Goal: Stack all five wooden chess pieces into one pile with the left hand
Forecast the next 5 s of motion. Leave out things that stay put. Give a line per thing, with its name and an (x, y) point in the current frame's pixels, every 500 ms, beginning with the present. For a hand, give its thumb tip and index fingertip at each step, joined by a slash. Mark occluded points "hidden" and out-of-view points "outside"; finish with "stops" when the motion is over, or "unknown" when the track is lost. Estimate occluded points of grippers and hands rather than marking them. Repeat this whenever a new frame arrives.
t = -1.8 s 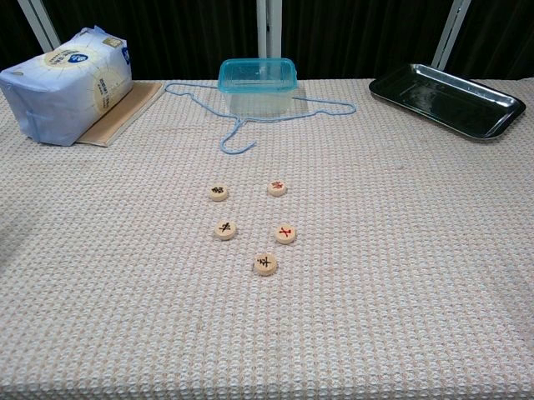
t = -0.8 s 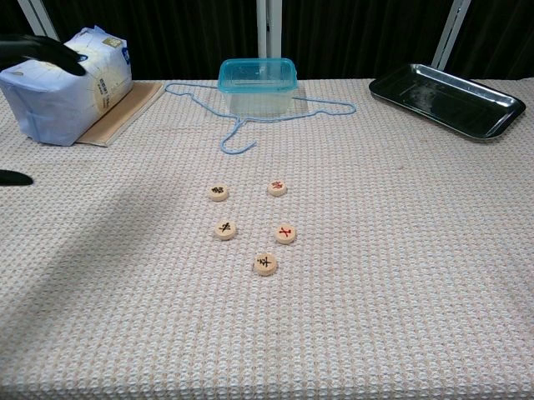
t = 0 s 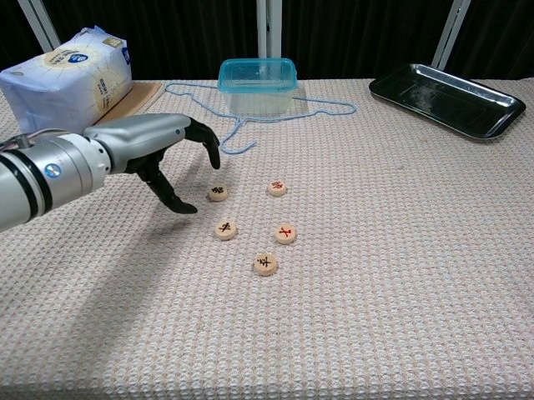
wooden chess piece with black character: (219, 193) (219, 193) (219, 193) (219, 193) (222, 180) (226, 197) (225, 218) (226, 225) stops
left robot hand: (196, 211)/(217, 168) (211, 202)/(225, 172) (216, 202)/(225, 179) (217, 201)/(225, 183) (220, 189)/(228, 171) (223, 207)/(232, 187) (223, 228)/(233, 208) (224, 235)/(234, 216) (224, 236)/(238, 214) (221, 238)/(238, 213) (218, 239)/(234, 215)

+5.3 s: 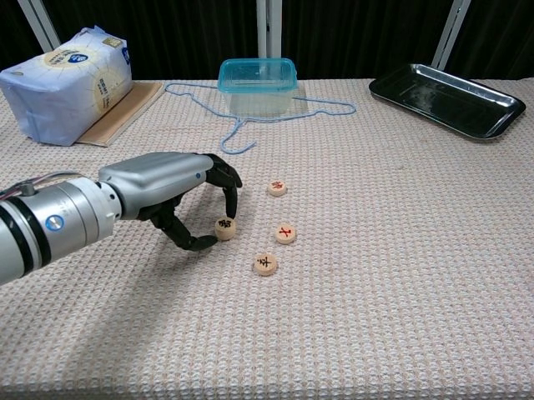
wooden chess piece with black character: (265, 264) (265, 264) (265, 264) (265, 264) (265, 264) (265, 265) (264, 266) (255, 249) (237, 225) (228, 223) (227, 222)
left robot hand: (216, 239)/(231, 217) (221, 231)/(259, 168) (244, 262)/(273, 222) (253, 274)/(277, 244) (252, 275)/(272, 250) (254, 275)/(270, 254) (255, 273)/(268, 255) (245, 257)/(257, 238) (228, 234)/(240, 214) (220, 232)/(230, 213) (218, 230)/(231, 211)

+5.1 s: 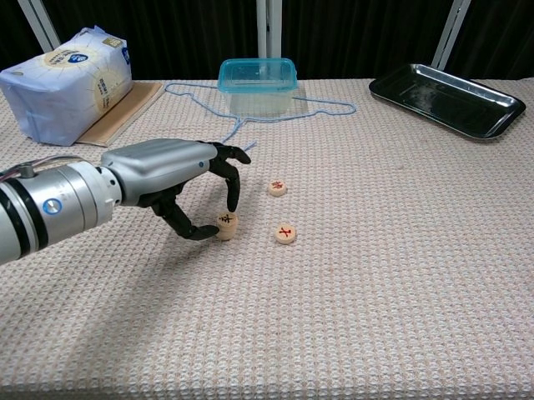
wooden chess piece with red cross-like character: (285, 234) (285, 234) (285, 234) (285, 234) (285, 234) (284, 235) (280, 237) (278, 233) (251, 213) (230, 209) (228, 214)
left robot hand: (218, 229)/(231, 211) (227, 228)/(246, 203) (262, 238)/(282, 209) (275, 242)/(293, 215) (275, 248)/(293, 221) (275, 250)/(290, 225) (274, 248)/(284, 228) (272, 242)/(282, 223) (245, 223)/(254, 203) (223, 219)/(233, 199) (220, 223)/(233, 204)

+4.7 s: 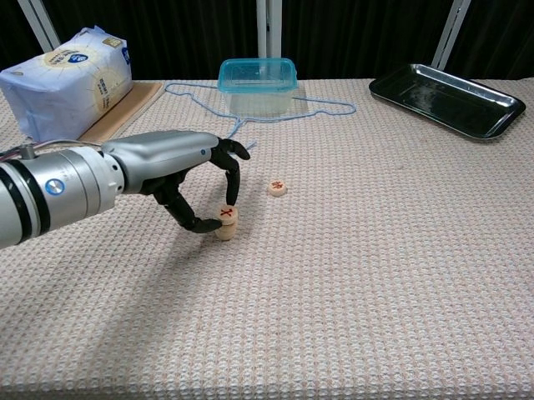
left robot hand: (220, 223)/(230, 204) (220, 223)/(234, 203) (214, 222)/(234, 197) (210, 193)/(232, 199) (215, 195)/(236, 207) (216, 197)/(236, 210) (224, 191)/(246, 204) (240, 200)/(261, 213) (233, 211)/(252, 224) (226, 212)/(244, 227) (229, 208)/(245, 221)

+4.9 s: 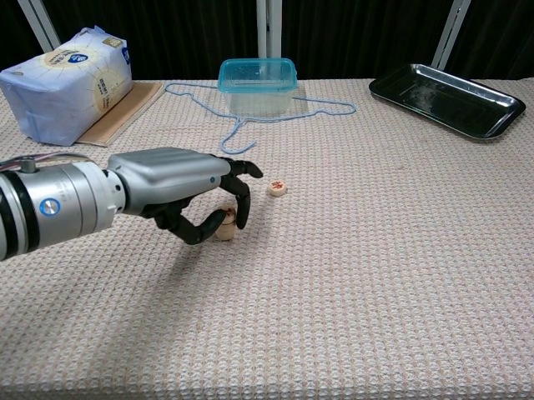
wooden chess piece with intricate red character: (277, 188) (277, 188) (277, 188) (277, 188) (277, 188) (277, 188) (276, 185) (277, 183) (276, 184) (274, 185) (266, 175)
left robot hand: (224, 211)/(240, 227) (249, 198)/(265, 196) (270, 190)/(286, 166) (274, 200)/(291, 150) (279, 202)/(294, 159) (277, 195)/(288, 165) (275, 194)/(282, 174) (274, 195)/(281, 175) (275, 195)/(281, 176) (271, 193)/(276, 175) (262, 184)/(267, 165)

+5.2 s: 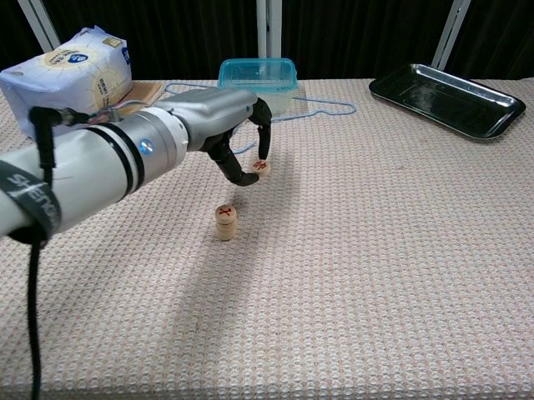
wooden chess piece with intricate red character: (261, 168) (215, 194) (224, 204) stops
left robot hand: (257, 177)/(262, 158) (210, 204)/(219, 183) (219, 214)/(228, 194) (220, 217)/(229, 197) (215, 219)/(226, 199) (216, 216)/(234, 188) (193, 202)/(208, 197) (190, 211)/(200, 216) (194, 215)/(202, 220) (181, 196)/(193, 197) outside

